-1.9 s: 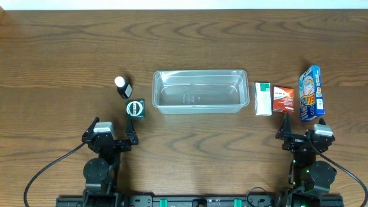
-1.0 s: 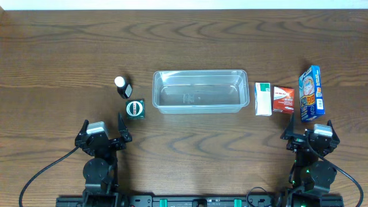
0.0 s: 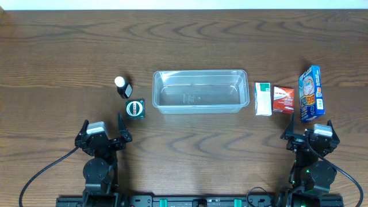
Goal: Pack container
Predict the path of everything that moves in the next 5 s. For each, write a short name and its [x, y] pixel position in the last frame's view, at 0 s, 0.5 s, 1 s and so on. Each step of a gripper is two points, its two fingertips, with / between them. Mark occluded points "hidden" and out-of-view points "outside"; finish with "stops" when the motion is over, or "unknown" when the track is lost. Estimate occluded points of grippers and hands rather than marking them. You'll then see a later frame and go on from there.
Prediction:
robot's right gripper: [294, 114]/[328, 121] [294, 114]/[328, 121] [294, 114]/[328, 121] [290, 107]/[327, 108] [290, 69]/[323, 67] [286, 72]/[316, 74] [302, 81]/[332, 84] [310, 86]/[336, 92] [310, 89]/[327, 94] [312, 92]/[319, 94] [315, 92]/[315, 93]

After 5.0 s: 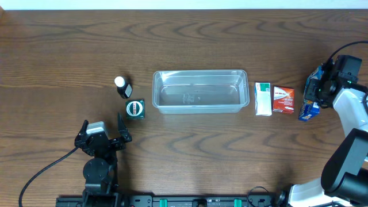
blue printed box: [314, 93] [305, 49] [199, 53] [201, 66] [203, 71] [204, 76] [205, 79] [209, 79] stops
robot's right gripper: [315, 92]/[315, 93] [304, 48]/[304, 48] [205, 57]/[205, 57] [200, 61]/[200, 61] [203, 71]/[203, 71] [204, 76]/[204, 76] [205, 78]/[205, 78] [211, 76]/[211, 76] [212, 79]/[213, 70] [210, 80]/[213, 67] [201, 82]/[215, 59]

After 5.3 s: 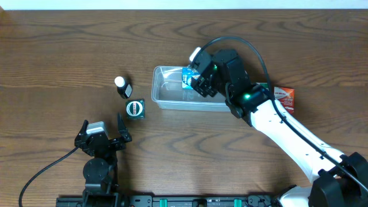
robot's right gripper: [191, 76]/[209, 56] [158, 82]/[172, 69] [149, 83]/[161, 72] [149, 83]/[161, 72] [161, 73]/[174, 64] [162, 73]/[175, 65] [179, 64]/[193, 58] [184, 62]/[193, 58] [201, 59]/[202, 59] [211, 62]/[211, 62] [209, 65]/[209, 65]

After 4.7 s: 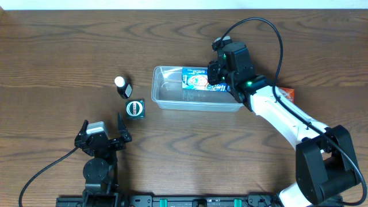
blue printed box: [208, 80] [208, 80] [208, 80] [208, 80] [207, 81] [207, 84] [206, 90] [206, 95] stops
robot's right gripper: [210, 65]/[210, 65] [209, 65]/[209, 65] [210, 65]/[210, 65] [211, 65]/[211, 65] [212, 67]/[212, 67] [211, 70]/[211, 70] [206, 75]/[206, 75] [200, 77]/[200, 77] [190, 77]/[198, 72] [175, 86]/[184, 76] [170, 91]/[177, 82]

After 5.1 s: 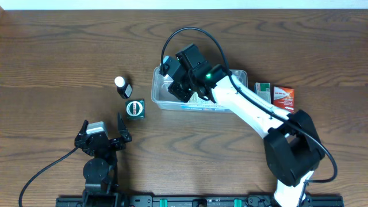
blue printed box: [206, 95] [206, 96] [206, 97] [206, 97] [207, 97] [207, 97] [210, 97] [214, 97] [218, 97] [222, 97] [224, 97]
clear plastic container: [200, 90] [200, 90] [200, 91] [200, 91] [200, 91] [200, 91] [201, 91] [204, 92] [206, 92] stops
robot's right gripper: [170, 91]/[176, 82] [171, 95]/[176, 87] [172, 97]/[177, 90] [178, 93]/[180, 91] [175, 92]/[175, 92] [177, 93]/[177, 93] [180, 97]/[180, 97] [183, 96]/[183, 96] [193, 97]/[193, 97] [198, 95]/[198, 95] [182, 83]/[193, 79]

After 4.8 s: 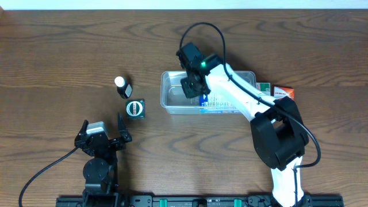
blue printed box: [224, 97] [224, 97] [224, 97] [224, 97] [224, 97] [223, 97] [220, 97] [218, 97] [215, 98] stops
clear plastic container: [209, 92] [209, 92] [209, 92] [209, 92] [209, 92] [208, 92] [205, 92] [202, 92] [200, 93] stops
robot's right gripper: [191, 90]/[195, 88] [191, 82]/[217, 72] [249, 68]/[278, 70] [275, 70]/[304, 77] [267, 86]/[295, 92] [261, 85]/[288, 88] [256, 93]/[283, 93] [254, 92]/[281, 90] [252, 95]/[277, 92] [252, 94]/[274, 92] [251, 92]/[273, 89]

